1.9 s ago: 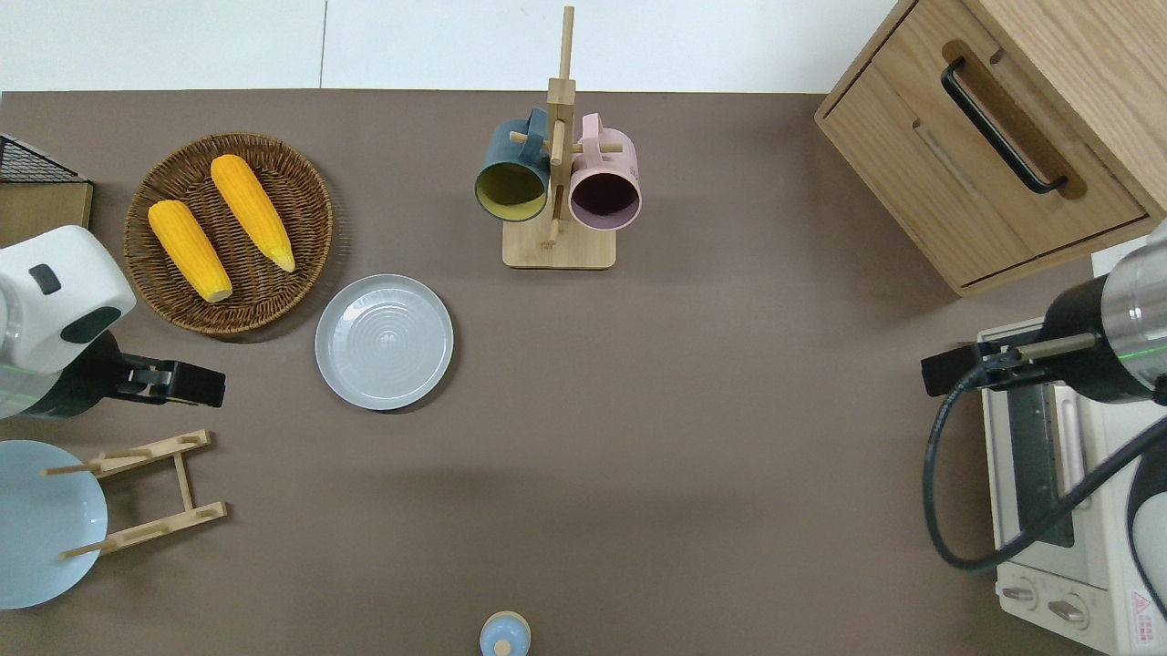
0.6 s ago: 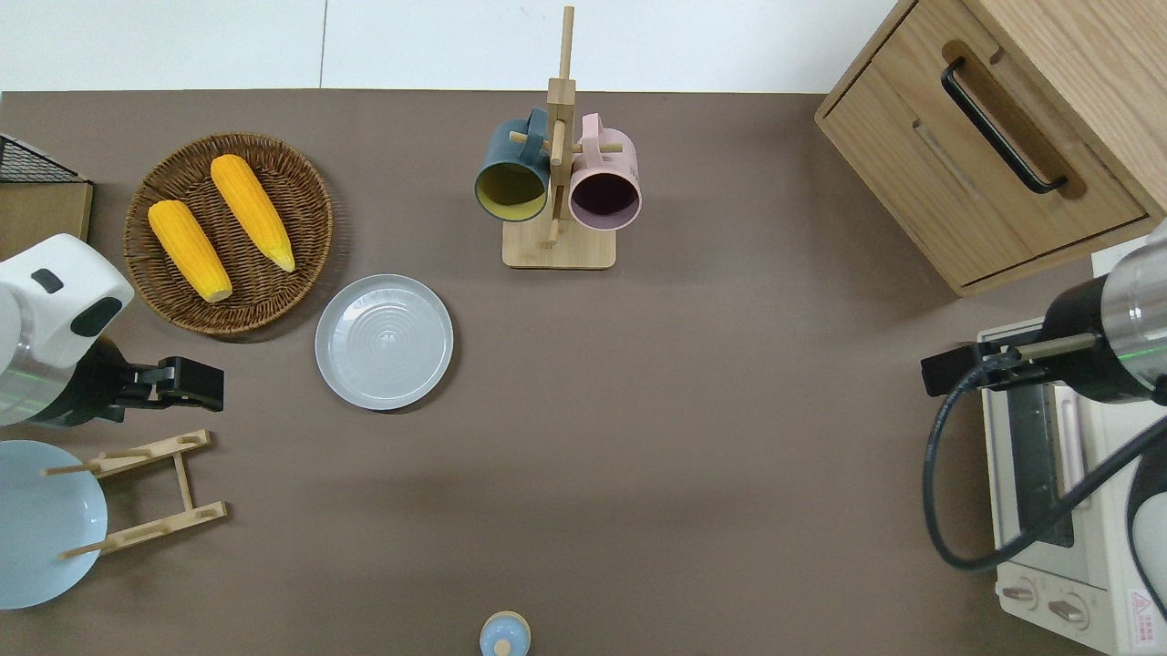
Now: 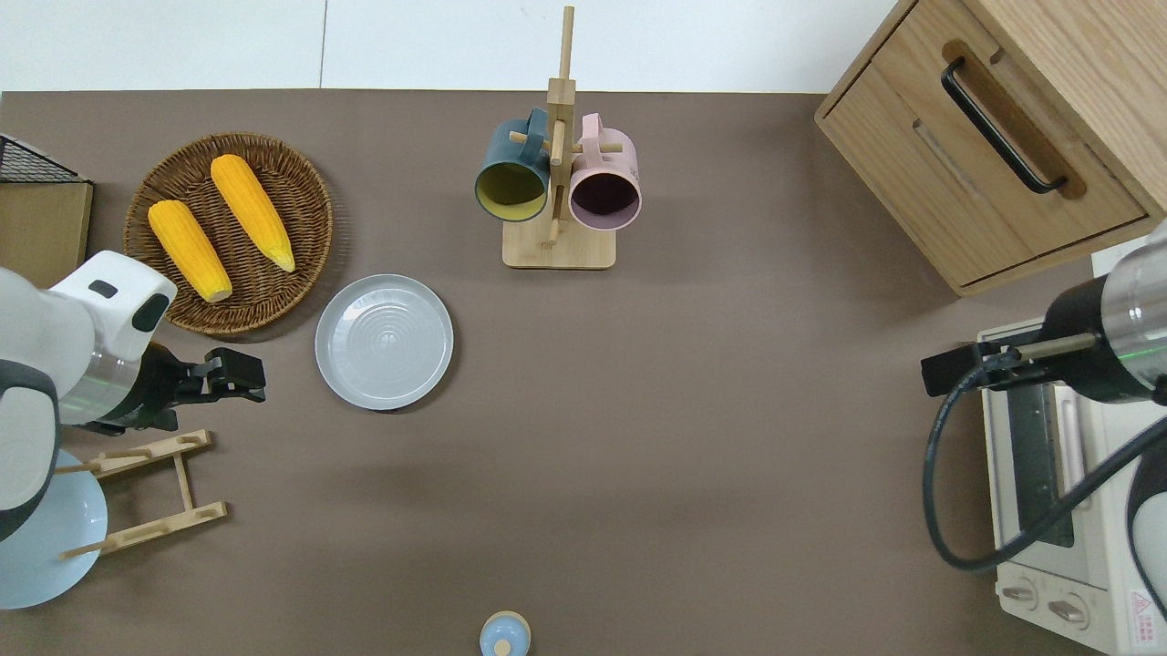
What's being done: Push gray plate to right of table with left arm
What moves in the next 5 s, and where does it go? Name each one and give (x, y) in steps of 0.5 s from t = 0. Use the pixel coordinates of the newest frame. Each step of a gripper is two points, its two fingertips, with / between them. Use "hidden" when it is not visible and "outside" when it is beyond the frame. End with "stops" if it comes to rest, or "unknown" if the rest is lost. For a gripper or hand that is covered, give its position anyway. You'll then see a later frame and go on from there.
gray plate: (385, 341) (385, 341) (385, 341) (385, 341) (384, 346) (387, 353) (396, 356) (410, 358) (449, 365) (512, 375) (564, 379)
robot's left gripper: (261, 395)/(181, 423) (316, 393)/(249, 429) (332, 396)/(277, 435) (349, 387)/(302, 431) (359, 387)/(319, 425) (344, 400)/(342, 402) (358, 401)/(356, 402) (390, 406)/(389, 407) (435, 417)/(434, 418) (481, 422)/(479, 424) (519, 428)/(518, 430)

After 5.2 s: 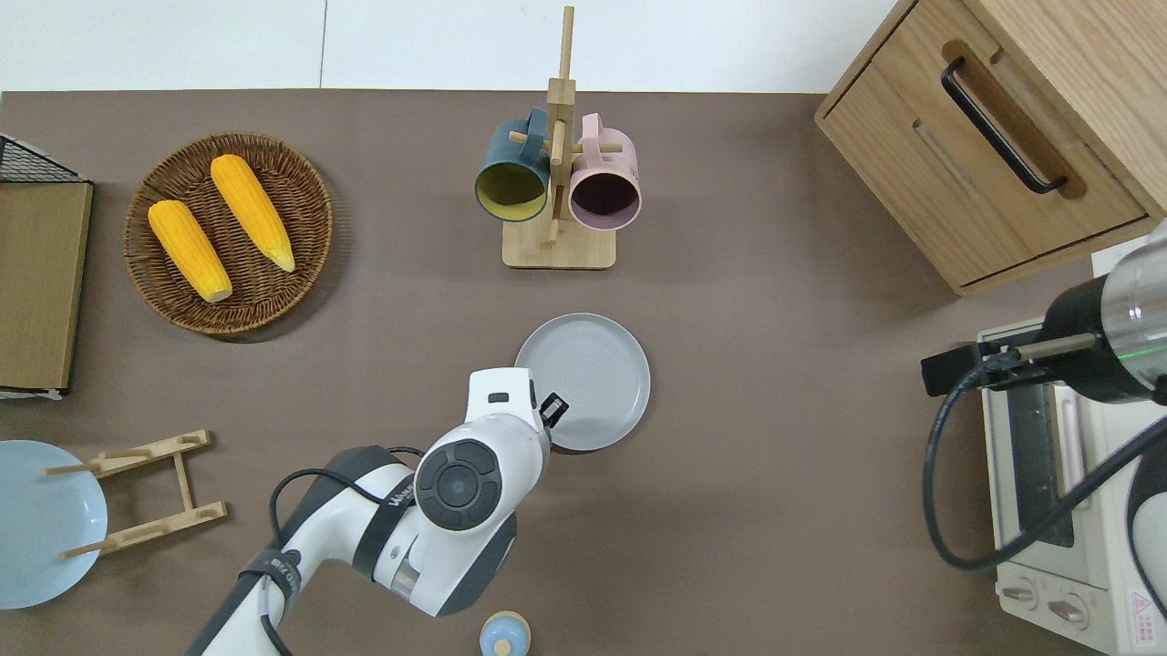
gray plate: (582, 381) (624, 382) (661, 389) (695, 397) (729, 406) (754, 418) (764, 421) stops
robot's left gripper: (539, 429)/(538, 431) (584, 429)/(582, 431) (627, 438)/(626, 440) (662, 445)/(661, 446) (687, 456)/(686, 457) (713, 467)/(712, 469) (722, 469)/(721, 470) (727, 464)/(717, 475) (734, 447)/(702, 482) (728, 437)/(683, 483) (679, 417)/(624, 460)

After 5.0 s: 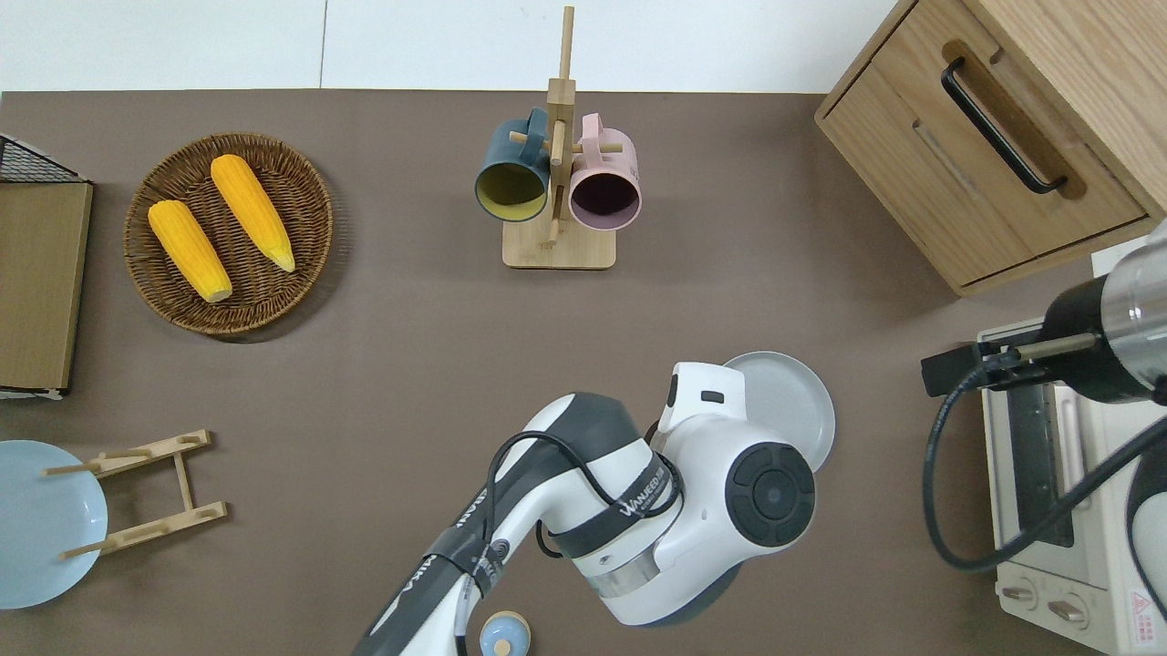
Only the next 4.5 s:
robot's left gripper: (679, 417)/(624, 460) (615, 396)/(550, 432) (525, 367)/(447, 395) (427, 361)/(338, 377) (332, 369)/(240, 380) (227, 384)/(135, 391) (152, 379)/(60, 383) (174, 372)/(82, 372) (192, 373)/(101, 374) (200, 379)/(111, 389)

